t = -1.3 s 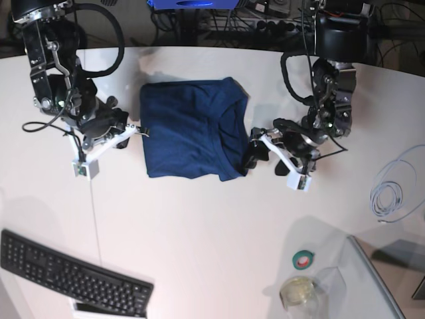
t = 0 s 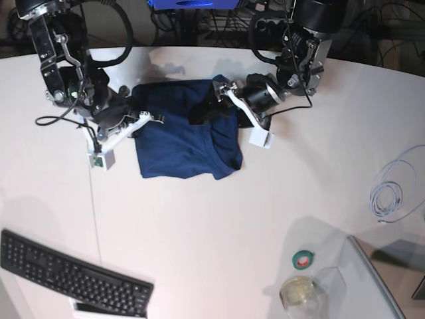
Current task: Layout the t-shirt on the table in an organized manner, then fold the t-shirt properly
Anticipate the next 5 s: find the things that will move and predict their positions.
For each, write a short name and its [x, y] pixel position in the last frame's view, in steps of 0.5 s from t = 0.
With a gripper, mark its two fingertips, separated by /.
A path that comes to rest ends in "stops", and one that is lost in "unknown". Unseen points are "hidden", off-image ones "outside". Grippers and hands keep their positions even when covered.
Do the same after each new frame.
dark blue t-shirt: [188, 129] [195, 127] [222, 119] [210, 113] [194, 109] [186, 109] [187, 117] [185, 123] stops
robot's left gripper: [218, 126]/[196, 120] [207, 123]/[205, 122] [257, 124]/[255, 122] [229, 132]/[228, 129] [199, 129]/[199, 126] [196, 135]/[197, 132] [194, 159]/[195, 148] [197, 173]/[198, 162] [194, 190]/[198, 153] [228, 151]/[228, 151] [216, 101]/[216, 101]
robot's right gripper: [137, 139]/[136, 139] [112, 143]/[112, 142] [70, 139]/[69, 138] [80, 127]/[80, 127] [80, 120]/[80, 120] [80, 121]/[79, 120] [81, 124]/[80, 124] [80, 132]/[80, 132] [80, 131]/[80, 131] [151, 111]/[150, 111] [173, 104]/[172, 105]

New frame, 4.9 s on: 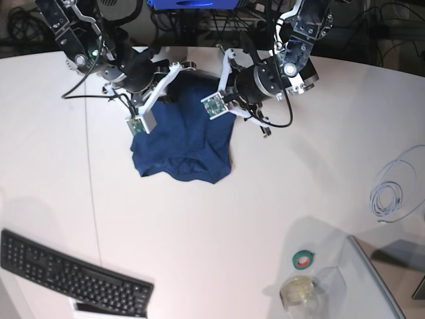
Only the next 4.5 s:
dark blue t-shirt: [185, 126] [185, 126] [190, 121] [193, 118] stops
robot's left gripper: [216, 103]/[216, 103] [222, 103]/[222, 103] [235, 91]/[235, 91] [237, 90]/[237, 90] [231, 95]/[231, 95] [277, 71]/[277, 71] outside outside [260, 4]/[260, 4] outside
robot's right gripper: [174, 104]/[174, 104] [182, 94]/[181, 94] [183, 82]/[183, 82] [184, 84]/[184, 84] [190, 94]/[189, 95] [133, 92]/[133, 92] [120, 22]/[119, 22] outside [108, 12]/[107, 12] [101, 4]/[101, 4]

